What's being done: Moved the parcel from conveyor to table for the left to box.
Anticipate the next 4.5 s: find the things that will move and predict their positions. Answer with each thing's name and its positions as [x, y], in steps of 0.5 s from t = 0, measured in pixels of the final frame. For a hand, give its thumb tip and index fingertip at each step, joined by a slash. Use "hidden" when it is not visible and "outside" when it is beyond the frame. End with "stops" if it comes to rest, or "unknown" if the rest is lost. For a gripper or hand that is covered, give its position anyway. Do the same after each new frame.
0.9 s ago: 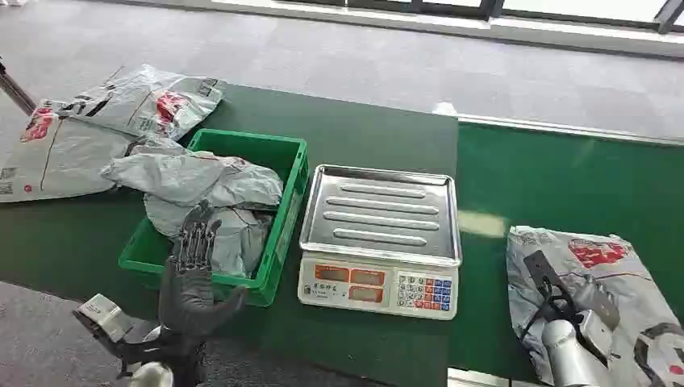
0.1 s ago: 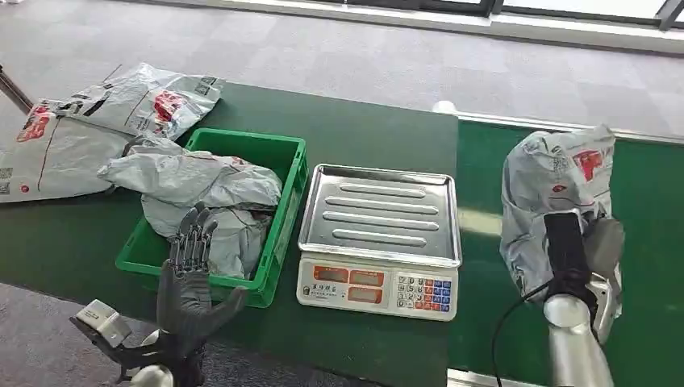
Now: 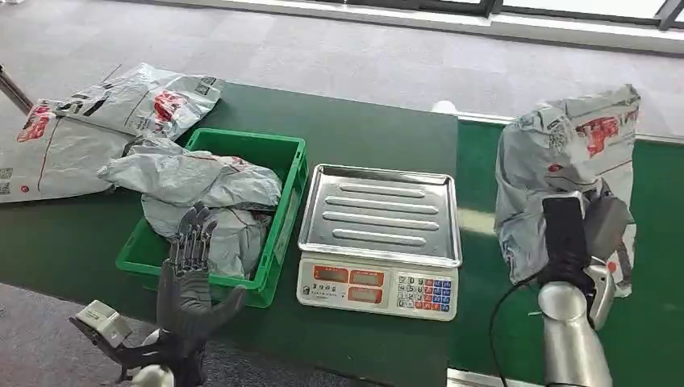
gray plastic parcel with red print: [566, 192] [354, 178] [326, 209] [322, 214] [317, 219] [330, 221] [353, 220] [340, 191] [318, 154] [295, 116]
left robot hand: [243, 290]/[215, 223] [264, 270]/[231, 197] [261, 261]/[230, 196] [259, 243]/[220, 179] [257, 226]/[209, 163] [280, 212]/[238, 169] [320, 200]/[293, 190] [306, 182]/[279, 175] [277, 161]/[248, 150] [249, 141]/[218, 126]
right robot hand: [572, 204]/[603, 189] [362, 173]/[369, 145] [325, 191]/[324, 163] [320, 183]/[330, 131] [315, 175]/[335, 99] [381, 183]/[434, 119] [494, 202]/[595, 172] [519, 214]/[629, 192] [522, 225]/[632, 203] [525, 235]/[634, 215]

